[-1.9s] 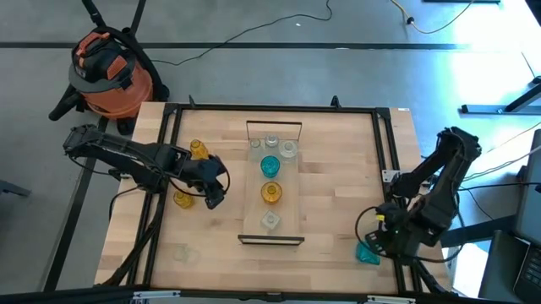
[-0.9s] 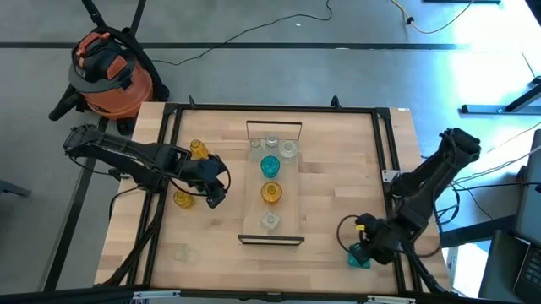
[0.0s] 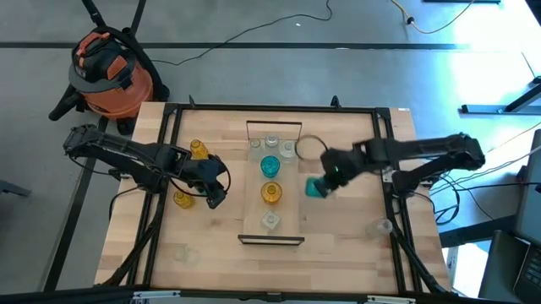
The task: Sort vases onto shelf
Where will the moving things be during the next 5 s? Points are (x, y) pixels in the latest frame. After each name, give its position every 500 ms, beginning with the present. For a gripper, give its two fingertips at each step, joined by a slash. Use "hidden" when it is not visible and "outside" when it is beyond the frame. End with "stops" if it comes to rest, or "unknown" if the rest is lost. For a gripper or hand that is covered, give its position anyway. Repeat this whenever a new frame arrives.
teal faceted vase: (317, 187) (303, 178) (293, 173) (291, 173) stops
robot's left gripper: (224, 189)/(227, 193) (224, 189)/(227, 193) (224, 189)/(227, 193) (224, 187)/(227, 191) (224, 187)/(227, 191) (224, 186)/(227, 191) (225, 186)/(227, 191) (225, 186)/(227, 191) (200, 187)/(204, 191) (200, 178)/(204, 182) (201, 183)/(204, 185)
robot's right gripper: (324, 187)/(324, 187) (305, 165)/(305, 165) (297, 169)/(297, 169) (294, 167)/(296, 165) (292, 165)/(295, 163) (291, 168)/(295, 166) (289, 167)/(293, 165) (286, 162)/(293, 158) (296, 158)/(303, 152) stops

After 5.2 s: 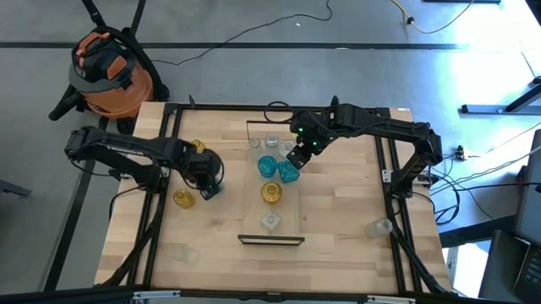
teal cylindrical vase: (212, 183) (241, 172) (254, 170) (256, 171) (256, 171) (256, 171) (257, 171) (260, 170) (258, 170) stops
robot's left gripper: (209, 183)/(210, 183) (236, 170)/(236, 170) (247, 167)/(248, 167) (252, 169)/(252, 170) (251, 167)/(252, 169) (251, 166)/(252, 168) (252, 167)/(253, 170) (256, 165)/(257, 170) (256, 166)/(257, 171) (249, 149)/(251, 154) (209, 144)/(212, 147)
robot's right gripper: (297, 158)/(303, 152) (297, 158)/(303, 152) (303, 168)/(310, 161) (303, 167)/(310, 160) (310, 166)/(317, 159) (315, 173)/(322, 168) (310, 171)/(318, 167) (308, 169)/(316, 165) (306, 167)/(314, 163) (310, 172)/(318, 167) (312, 175)/(319, 169)

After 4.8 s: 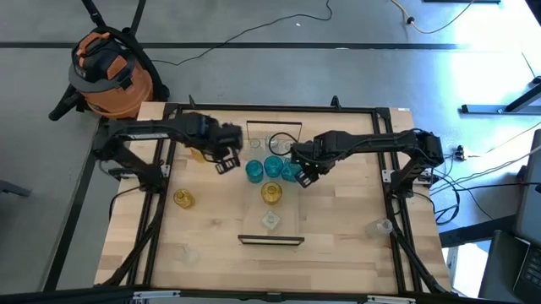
yellow bottle vase: (200, 151) (200, 151) (200, 151) (200, 151) (216, 169) (240, 187) (251, 191) stops
robot's left gripper: (221, 145)/(224, 150) (198, 135)/(202, 137) (198, 144)/(201, 146) (198, 156)/(199, 157) (213, 167)/(214, 168) (234, 189)/(234, 191) (245, 194)/(245, 196) (249, 194)/(249, 196) (249, 193)/(250, 198) (248, 192)/(250, 198) (240, 189)/(242, 194)

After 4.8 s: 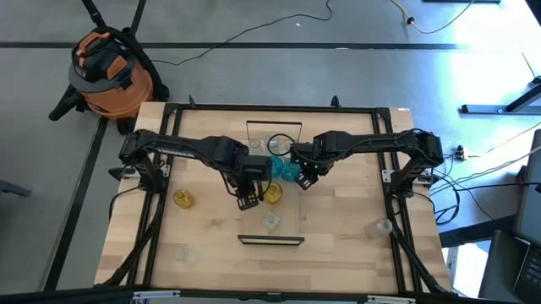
yellow bottle vase: (254, 192) (252, 193) (255, 193) (257, 193) (256, 193) (256, 193) (259, 193) (260, 194) (262, 194) (264, 194) (267, 193)
yellow round vase: (272, 193) (272, 193) (272, 193) (275, 192) (275, 192) (275, 192) (278, 193) (279, 193) (280, 193) (281, 193) (285, 193)
robot's left gripper: (247, 186)/(249, 192) (232, 194)/(233, 196) (242, 201)/(242, 201) (251, 201)/(251, 201) (239, 195)/(239, 195) (244, 190)/(244, 191) (250, 190)/(250, 190) (253, 191)/(253, 191) (250, 195)/(250, 195) (255, 200)/(255, 200) (259, 194)/(259, 194)
robot's right gripper: (310, 178)/(317, 172) (310, 180)/(317, 174) (314, 184)/(322, 178) (314, 189)/(321, 183) (314, 189)/(321, 183) (314, 188)/(322, 182) (314, 189)/(321, 184) (302, 197)/(309, 192) stops

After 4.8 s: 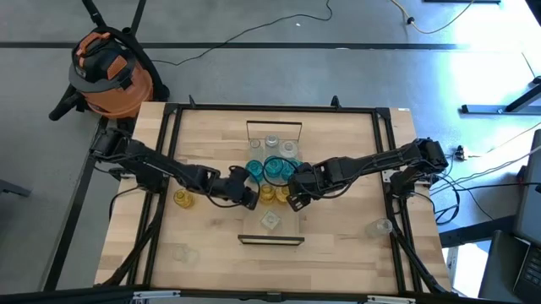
robot's left gripper: (257, 196)/(257, 196) (260, 194)/(260, 194) (263, 197)/(263, 197) (262, 197)/(262, 197) (243, 190)/(243, 190) (223, 191)/(223, 191) (186, 201)/(186, 201) (169, 193)/(175, 199) (177, 191)/(185, 197) (183, 191)/(191, 197) (182, 196)/(189, 202)
robot's right gripper: (300, 197)/(308, 193) (300, 197)/(308, 192) (302, 196)/(310, 191) (307, 195)/(315, 190) (304, 194)/(312, 189) (313, 193)/(320, 188) stops

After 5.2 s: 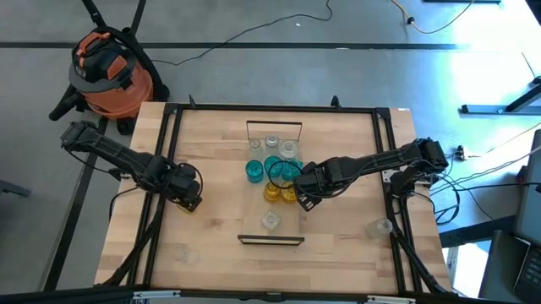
yellow bottle vase: (186, 203) (194, 204) (196, 204) (197, 204) (199, 206) (215, 194) (236, 189) (250, 191) stops
robot's left gripper: (183, 197)/(189, 202) (199, 193)/(204, 197) (193, 192)/(198, 194) (186, 195)/(190, 198) (192, 200)/(194, 202) (208, 192)/(209, 193) (230, 186)/(230, 187) (245, 189)/(246, 190) (246, 187)/(248, 189) (248, 185)/(251, 189) (250, 185)/(253, 188)

